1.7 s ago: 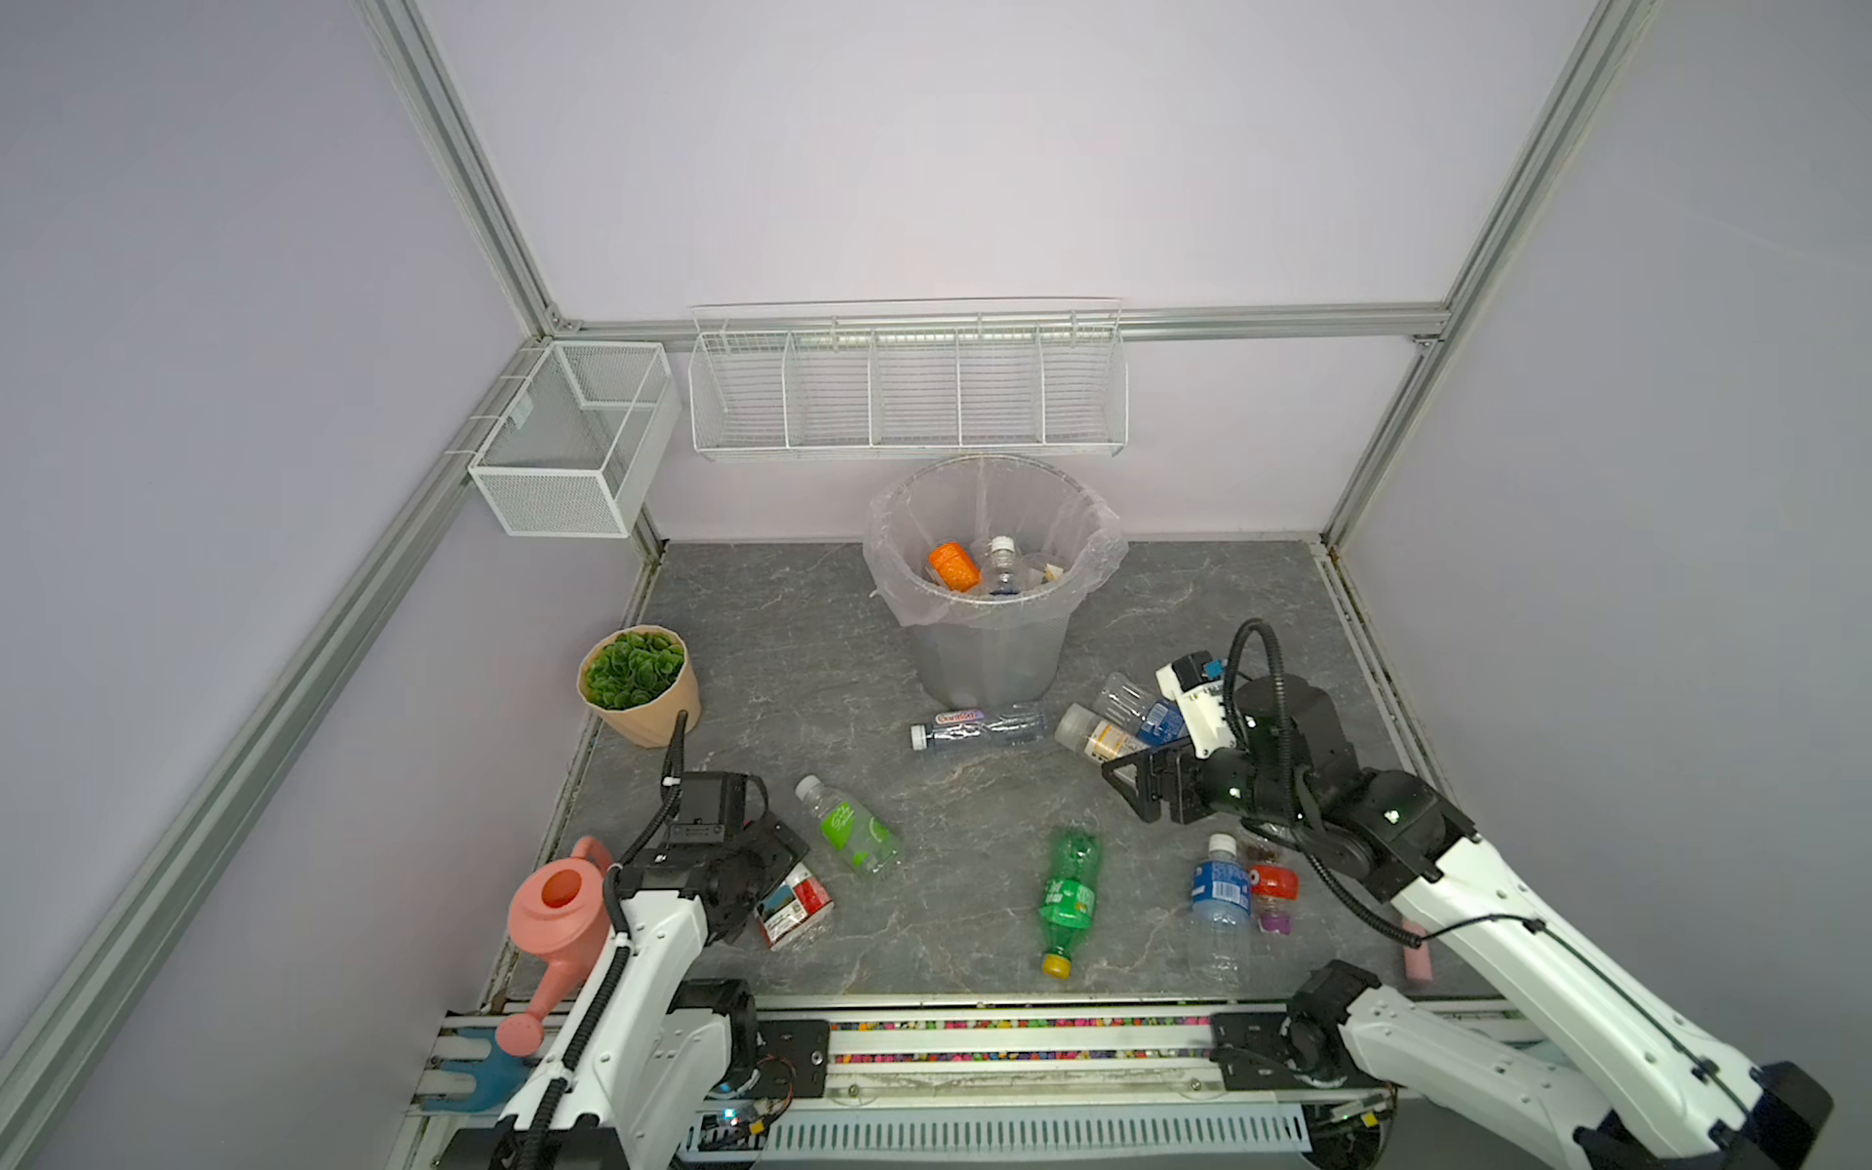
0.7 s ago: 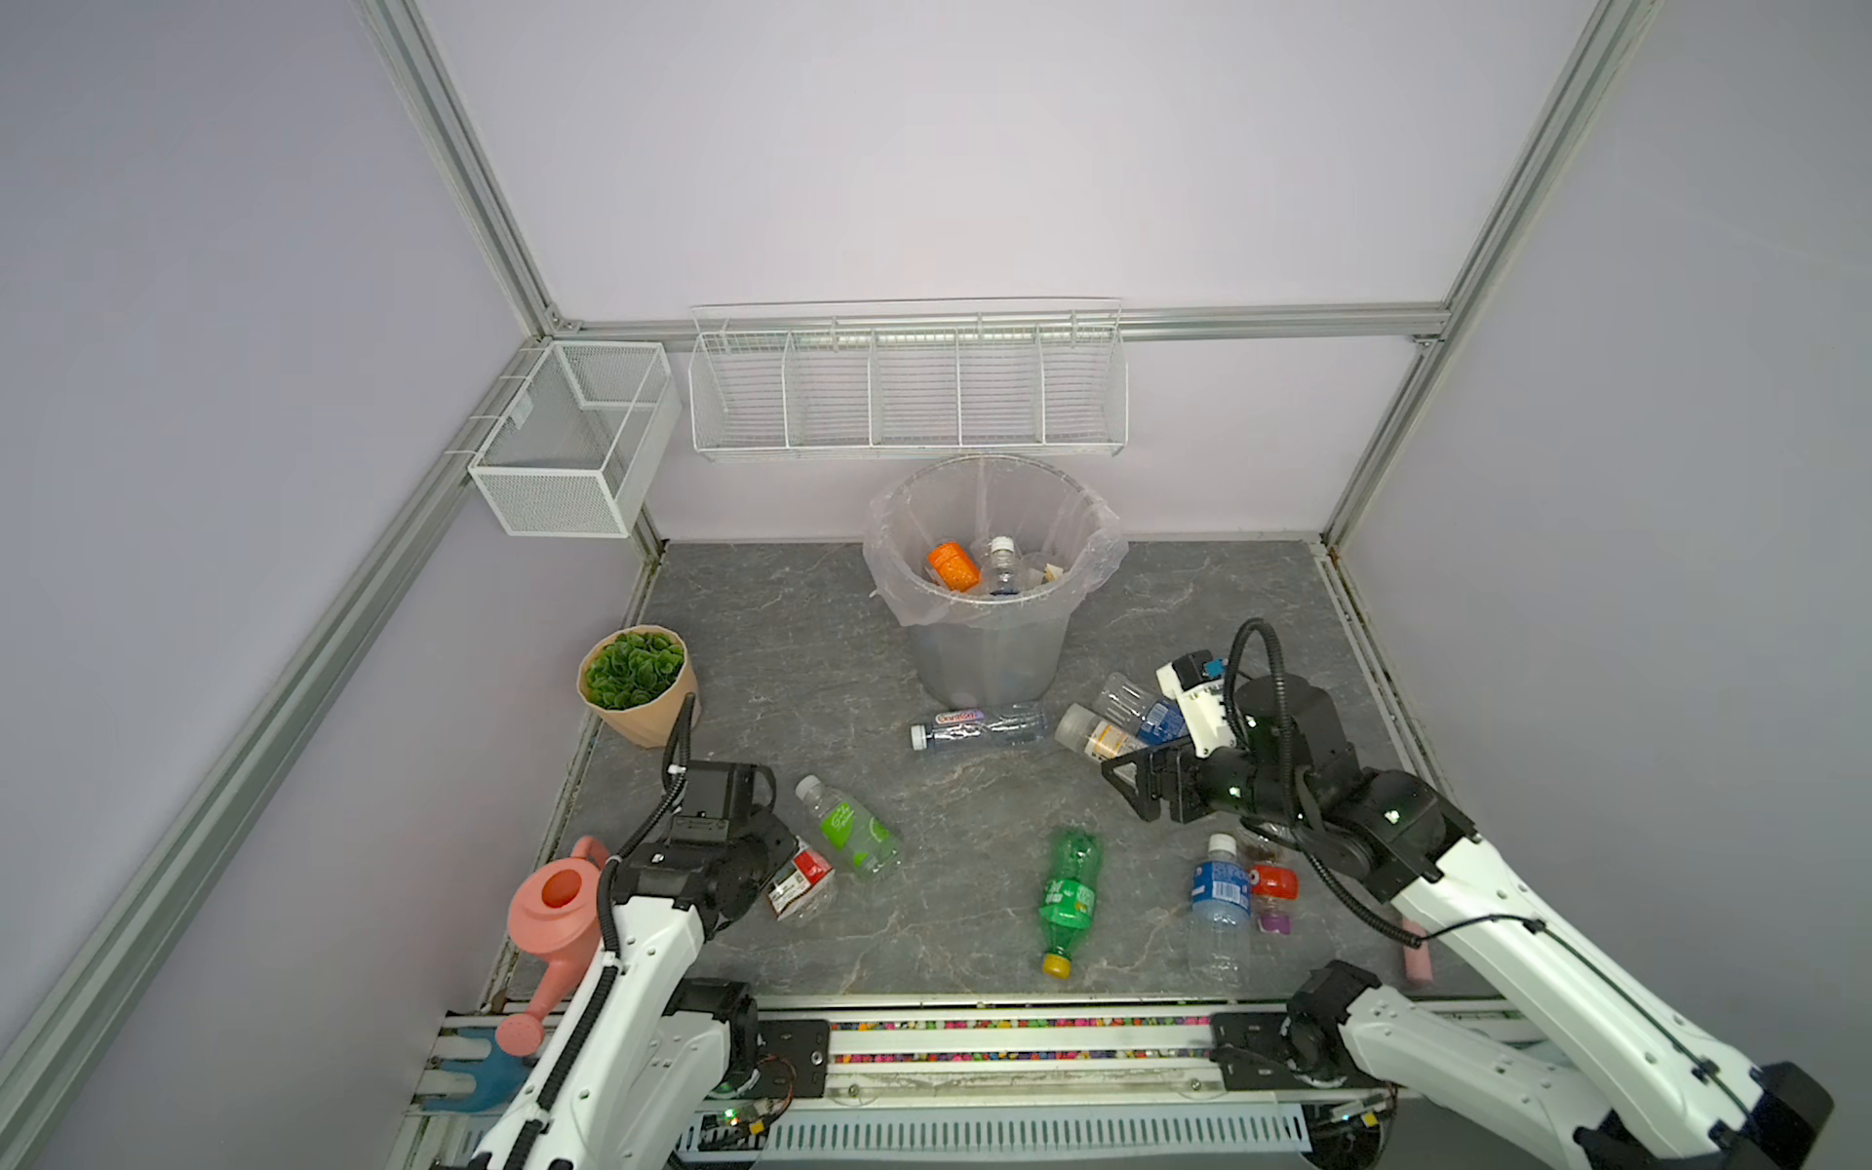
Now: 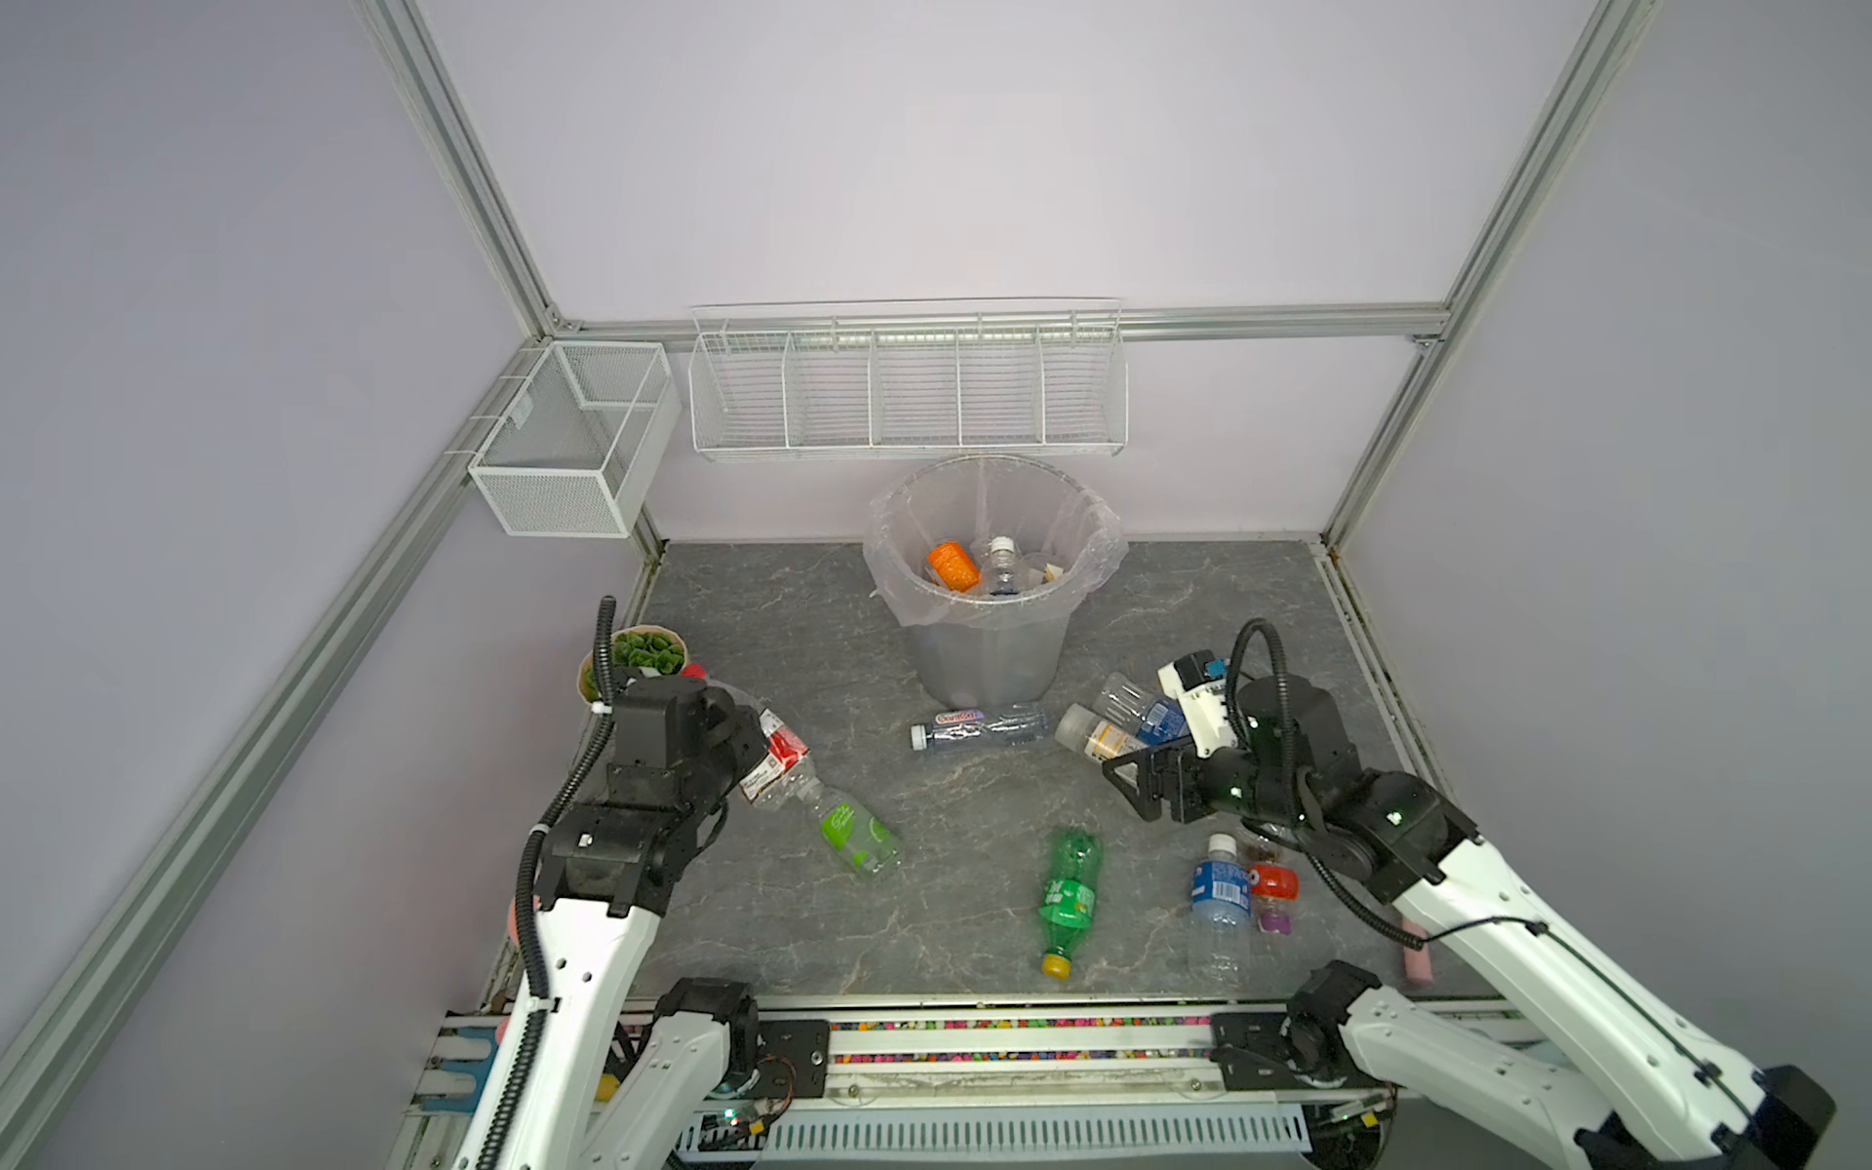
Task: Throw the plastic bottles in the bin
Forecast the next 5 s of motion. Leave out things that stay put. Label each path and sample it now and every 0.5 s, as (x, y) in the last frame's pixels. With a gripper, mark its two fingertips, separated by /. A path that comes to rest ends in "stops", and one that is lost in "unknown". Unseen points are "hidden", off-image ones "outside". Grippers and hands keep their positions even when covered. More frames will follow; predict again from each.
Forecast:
clear bottle with red label: (755, 746) (787, 616) (819, 487) (857, 379) (916, 360) (970, 368) (1016, 510) (975, 510) (931, 542) (935, 562) (936, 572)
robot's left gripper: (728, 737)/(750, 713) (718, 587)/(742, 567) (772, 456)/(803, 441) (835, 373)/(871, 363) (891, 349)/(927, 341) (954, 375)/(986, 371) (923, 407)/(1015, 398) (863, 350)/(966, 333) (886, 385)/(982, 374) (833, 444)/(930, 433) (771, 540)/(868, 526)
robot's right gripper: (1104, 768)/(1158, 751) (1105, 767)/(1159, 750) (1110, 770)/(1164, 753) (1119, 771)/(1174, 754) (1128, 777)/(1185, 760) (1135, 781)/(1191, 763) (1138, 786)/(1195, 768) (1136, 784)/(1193, 766) (1136, 782)/(1193, 765) (1133, 782)/(1190, 765) (1118, 766)/(1173, 747)

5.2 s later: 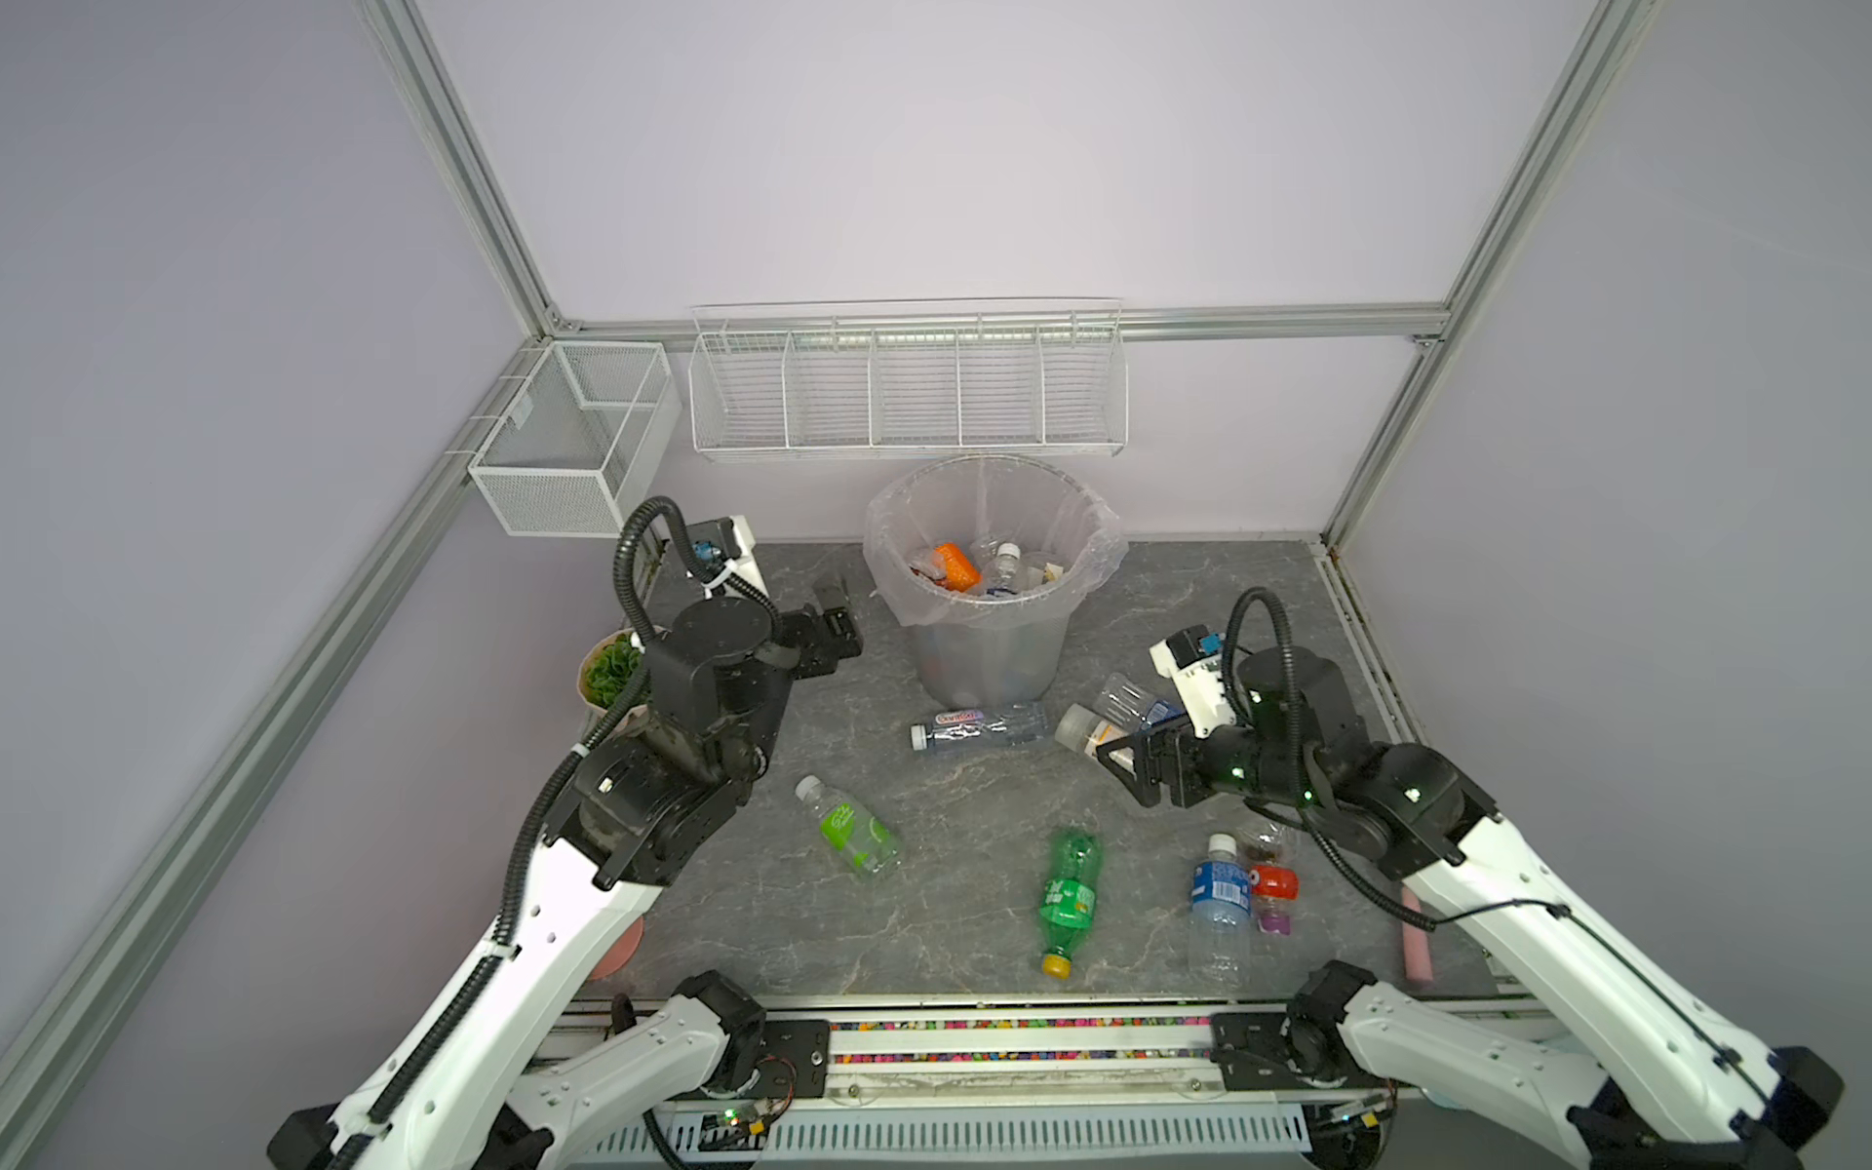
clear bottle with lime label: (851, 828) (851, 828) (851, 828) (851, 828) (851, 828) (851, 828) (851, 828) (850, 826) (848, 822) (839, 753) (898, 644)
robot's left gripper: (742, 589)/(838, 571) (696, 712)/(783, 678) (678, 793)/(755, 742) (688, 836)/(753, 775) (690, 858)/(747, 796) (695, 860)/(750, 799) (698, 861)/(753, 801) (699, 861)/(753, 801) (700, 861)/(753, 802) (700, 860)/(753, 802) (719, 840)/(771, 788)
robot's right gripper: (1098, 753)/(1152, 731) (1010, 729)/(1061, 696) (915, 741)/(965, 702) (845, 777)/(892, 736) (815, 825)/(862, 780) (829, 848)/(877, 802) (826, 855)/(875, 806) (839, 852)/(878, 813) (847, 840)/(868, 818) (835, 776)/(859, 753) (883, 682)/(910, 655)

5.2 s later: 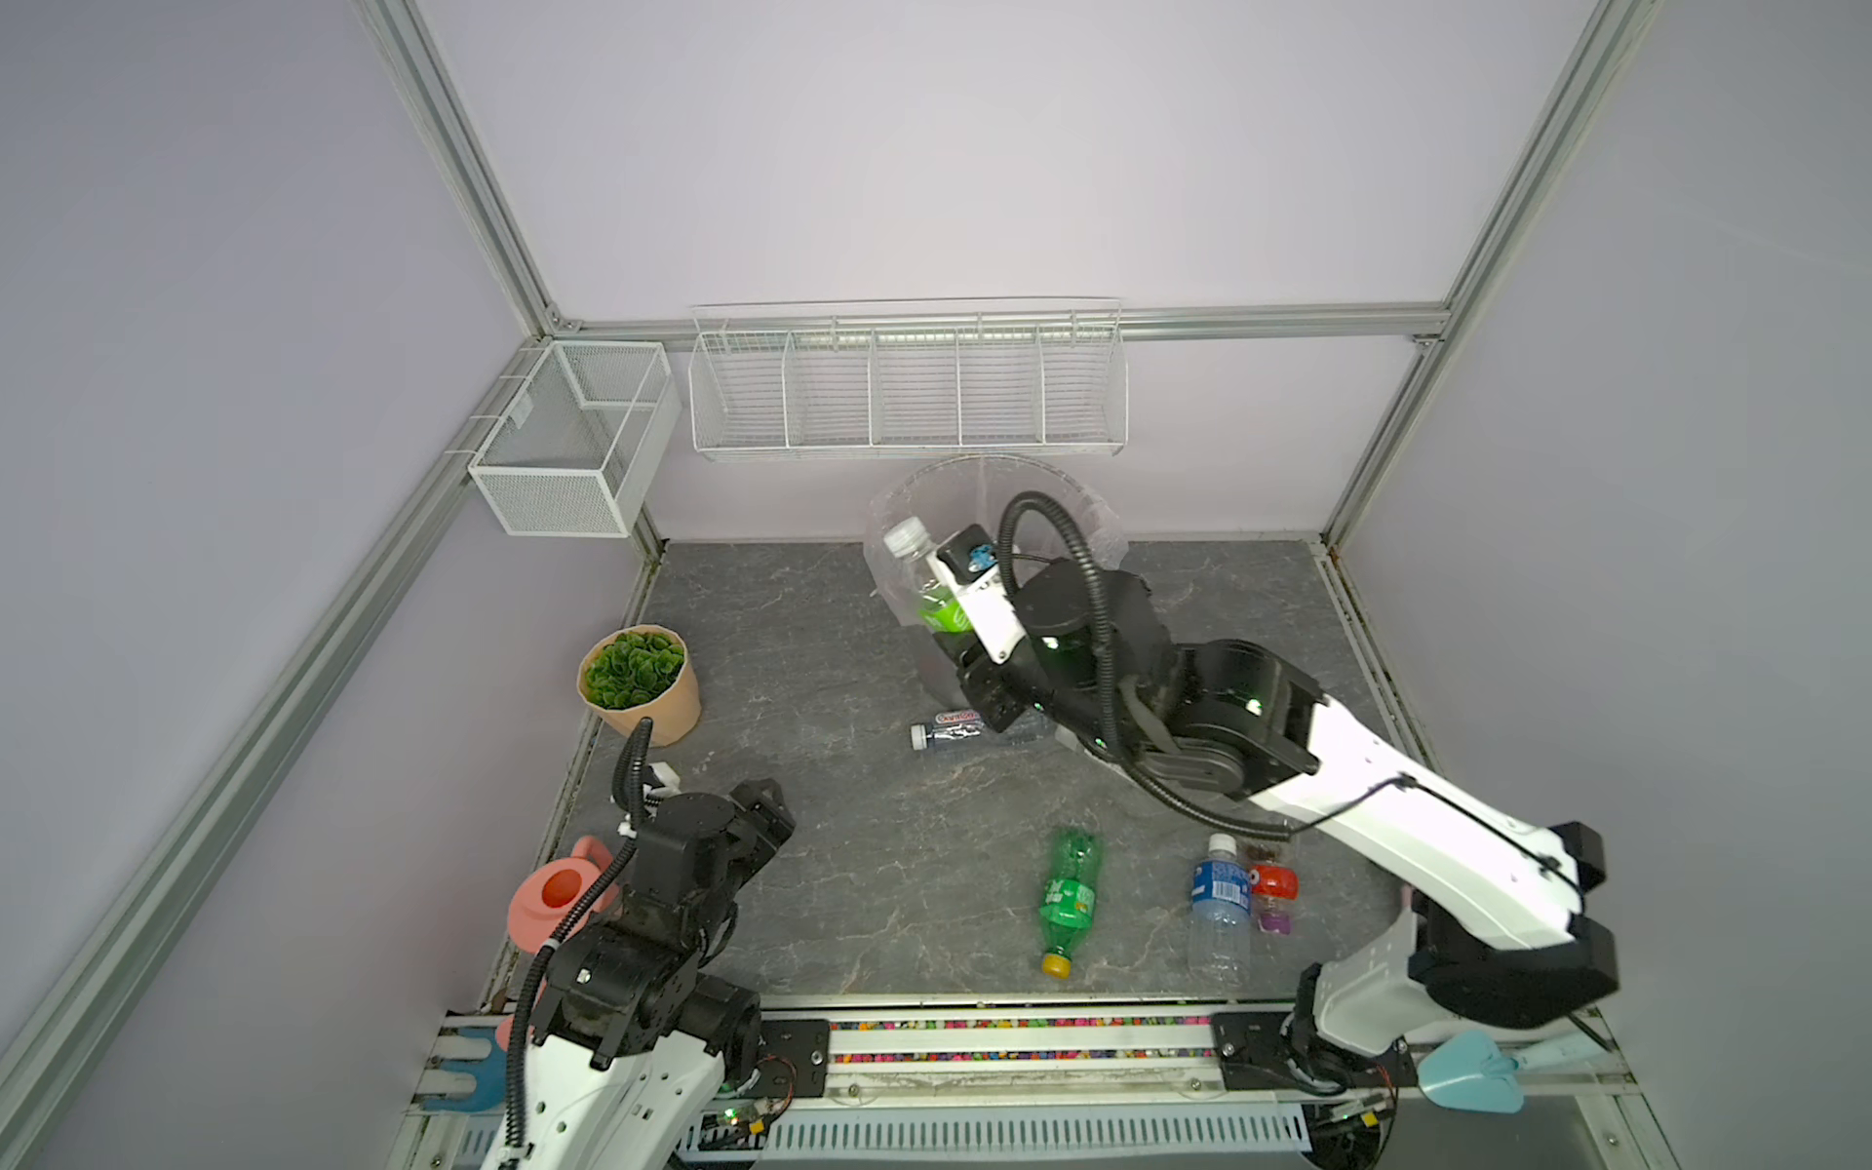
clear bottle with lime label: (939, 594) (1092, 552) (1120, 521) (1003, 528) (964, 556) (945, 566) stops
robot's left gripper: (723, 838)/(774, 787) (727, 833)/(778, 782) (728, 830)/(779, 780) (727, 827)/(779, 778) (727, 827)/(779, 778) (744, 811)/(800, 770) (817, 778)/(882, 756) (898, 763)/(966, 760) (983, 781)/(1052, 801) (1034, 823)/(1101, 852) (1045, 842)/(1111, 869)
robot's right gripper: (941, 635)/(972, 608) (1118, 584)/(1158, 559) (1119, 484)/(1160, 465) (1013, 567)/(1081, 532) (1073, 547)/(1150, 514) (1097, 579)/(1174, 547) (1123, 624)/(1198, 603) (1130, 688)/(1200, 675) (1142, 707)/(1212, 700) (1159, 704)/(1230, 702) (1162, 709)/(1232, 706)

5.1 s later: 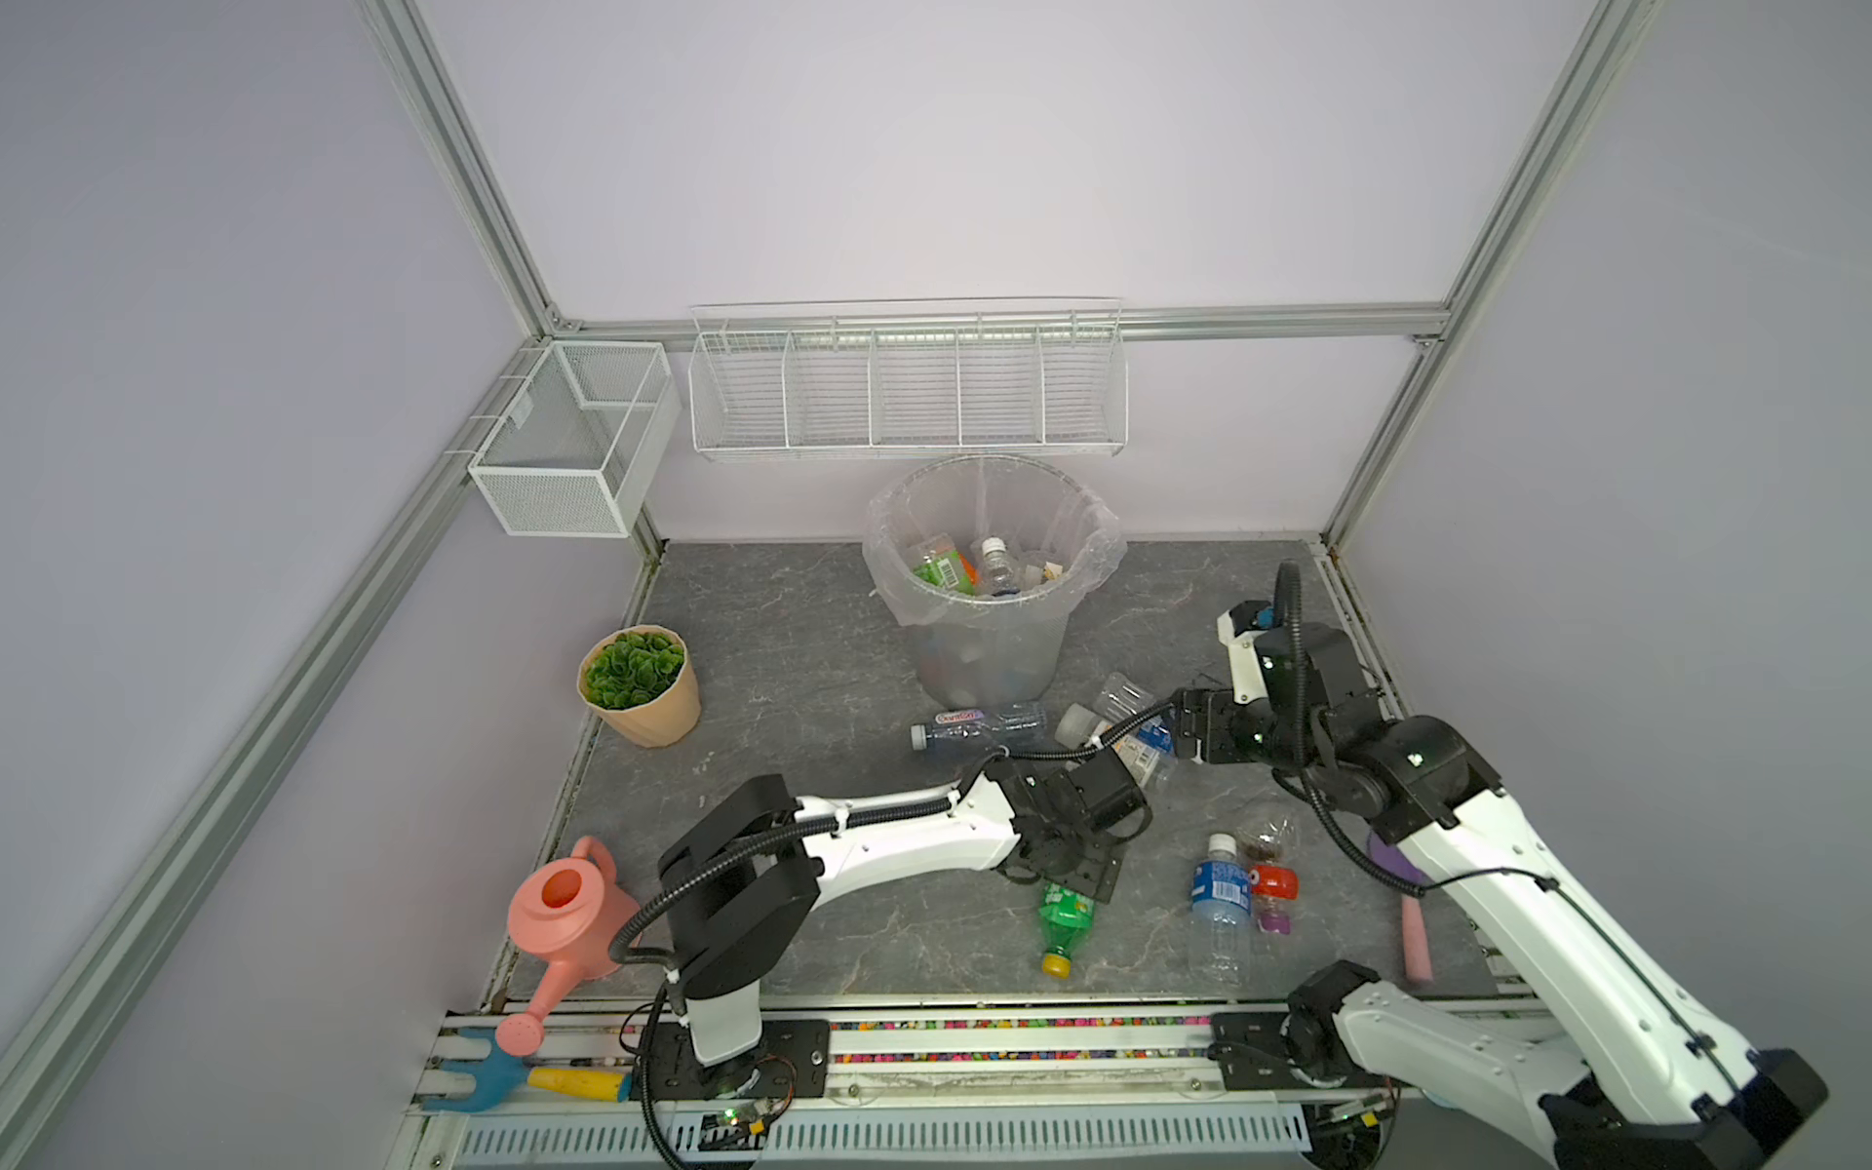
green bottle with yellow cap: (1068, 895) (1067, 894) (1065, 890) (1065, 863) (1032, 780) (963, 632) (901, 500) (918, 369) (942, 425) (966, 481) (980, 515)
robot's left gripper: (1042, 850)/(1107, 876) (1038, 867)/(1100, 890) (1052, 871)/(1087, 883) (1053, 844)/(1087, 857) (1025, 747)/(1061, 757) (943, 606)/(986, 612) (865, 491)/(915, 491) (888, 353)/(941, 351) (912, 441)/(1008, 454) (828, 446)/(934, 455) (804, 541)/(901, 547)

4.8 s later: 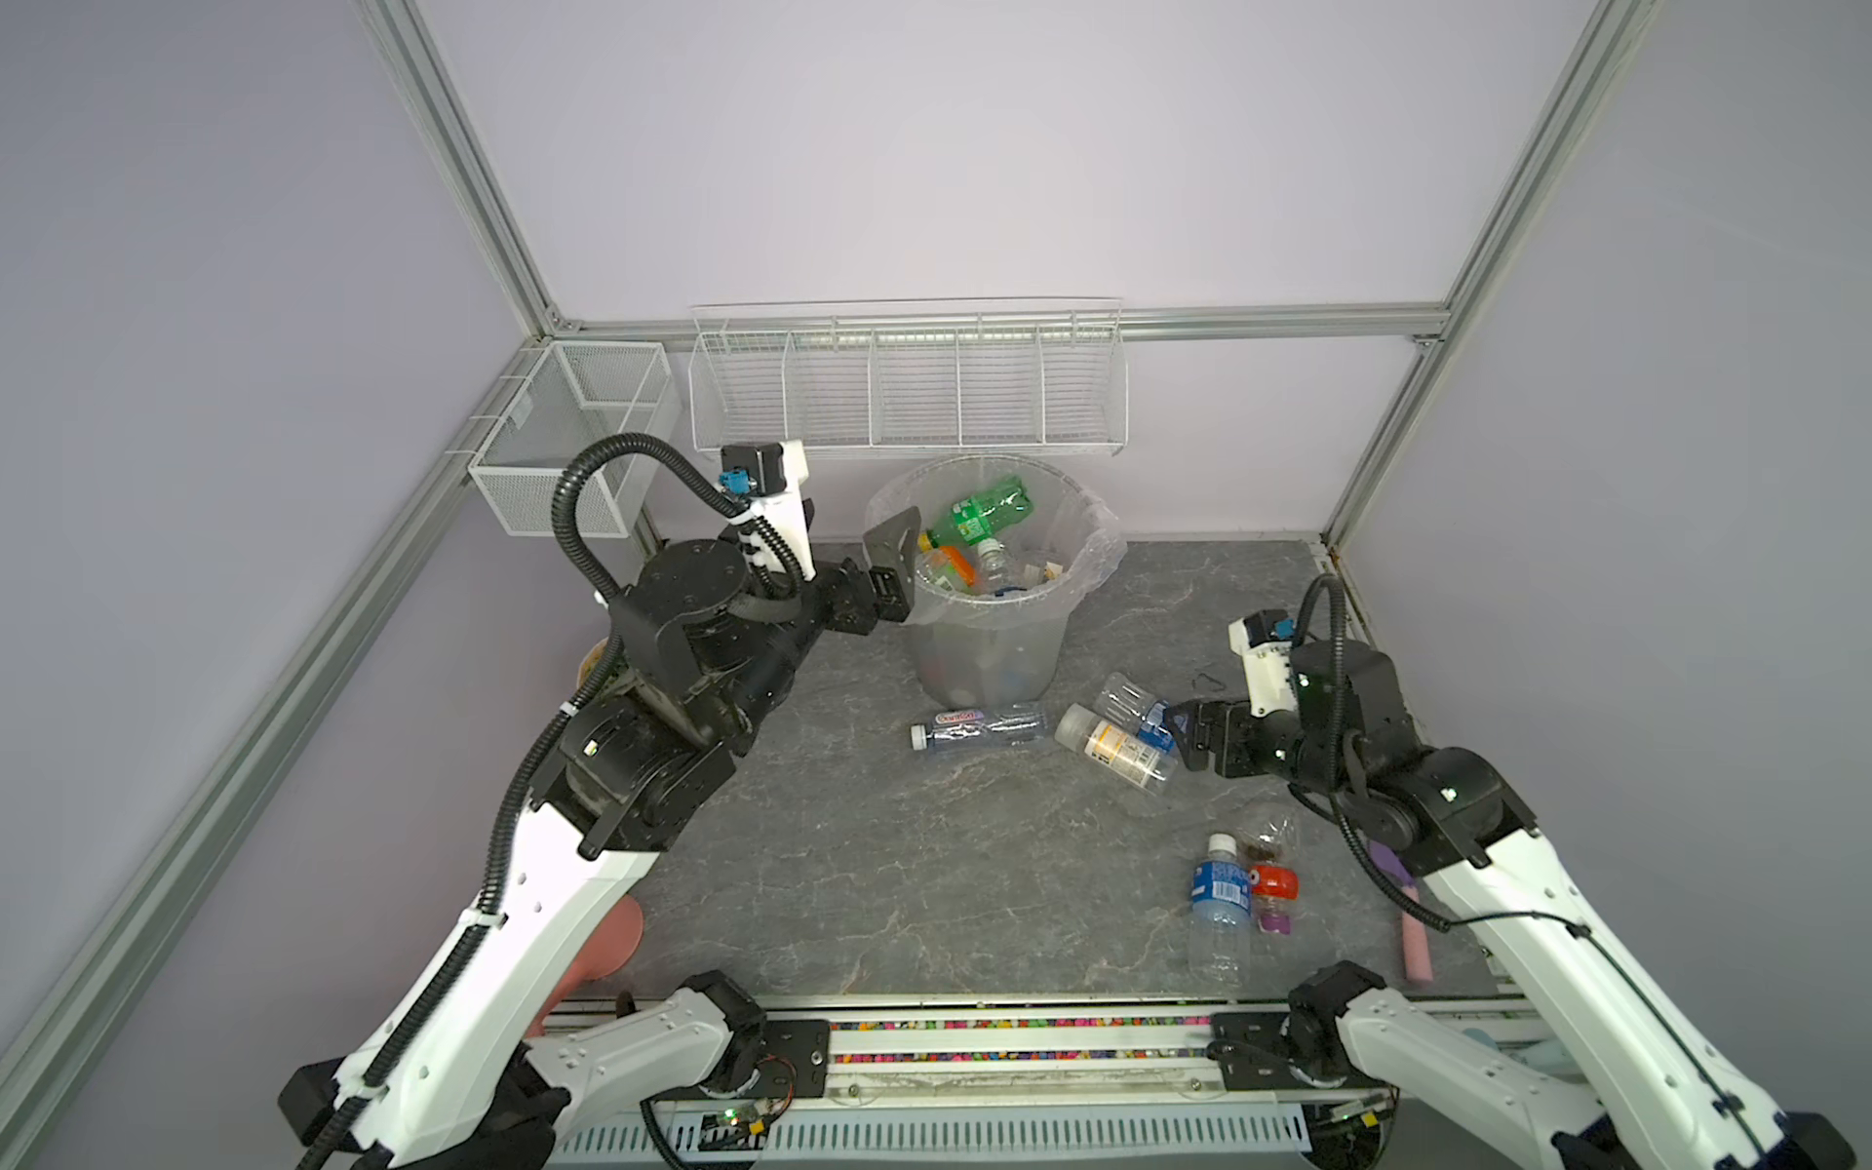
robot's left gripper: (814, 506)/(914, 514) (794, 594)/(886, 595) (782, 662)/(869, 657) (779, 701)/(860, 692) (773, 712)/(853, 702) (762, 722)/(842, 712) (759, 726)/(839, 716) (744, 736)/(825, 724) stops
robot's right gripper: (1165, 715)/(1232, 710) (1112, 721)/(1170, 697) (1079, 717)/(1133, 682) (1064, 722)/(1114, 683) (1047, 730)/(1088, 681) (1026, 744)/(1057, 689) (991, 782)/(1006, 720) (960, 775)/(969, 712) (958, 787)/(965, 722) (971, 789)/(976, 743) (964, 759)/(970, 730)

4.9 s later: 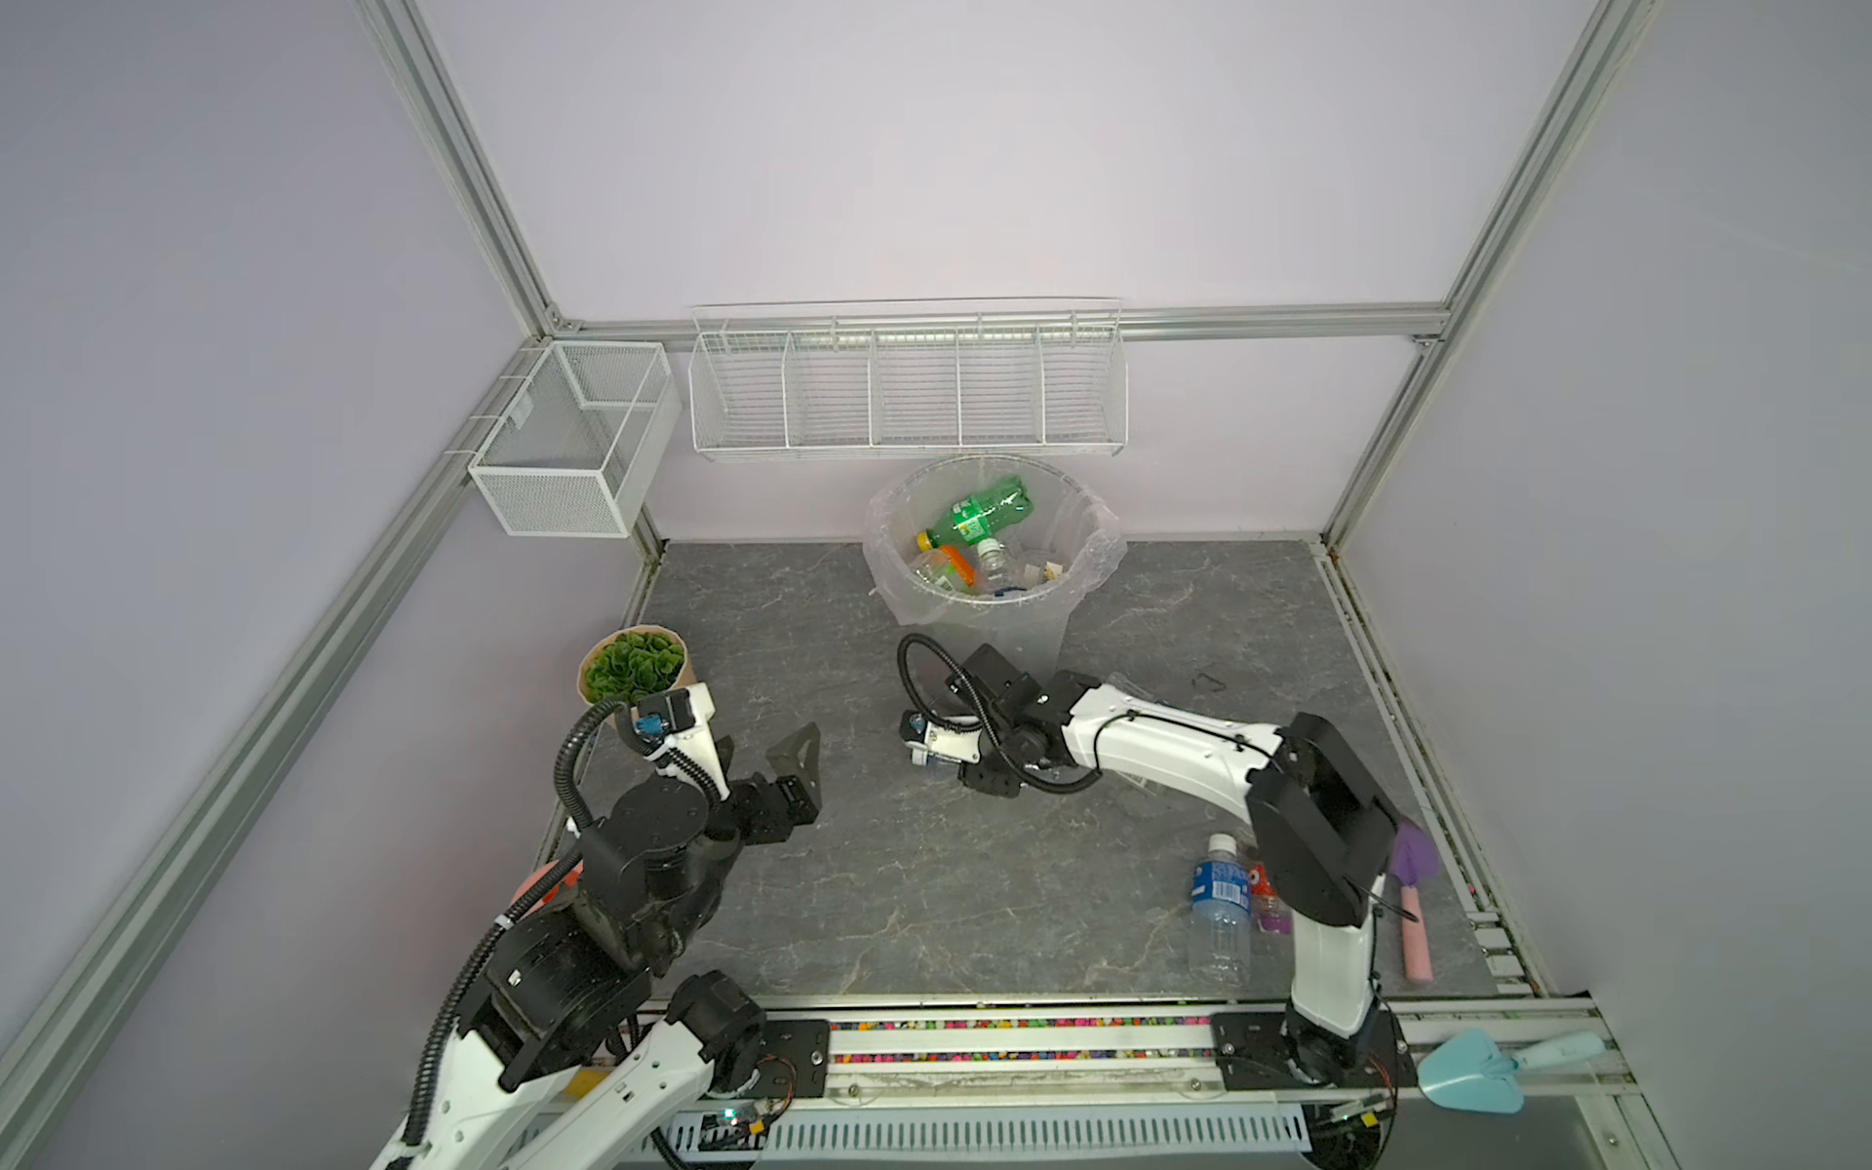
slim clear bottle with white cap: (977, 749) (1002, 609) (1001, 486) (1001, 425) (995, 426) (940, 514) (946, 511) stops
robot's left gripper: (734, 742)/(815, 729) (733, 742)/(813, 729) (734, 741)/(814, 729) (731, 738)/(811, 725) (729, 737)/(810, 724) (724, 734)/(805, 721) (728, 733)/(809, 720) (737, 730)/(818, 718) (802, 718)/(880, 715) (892, 713)/(967, 723) (941, 722)/(1014, 738)
robot's right gripper: (968, 777)/(973, 749) (973, 632)/(988, 599) (1006, 477)/(1030, 447) (982, 441)/(1008, 412) (980, 434)/(1008, 404) (987, 488)/(1044, 427) (1024, 502)/(1086, 438) (1020, 521)/(1081, 459) (1082, 560)/(1151, 515) (1170, 614)/(1242, 599) (1176, 659)/(1246, 653)

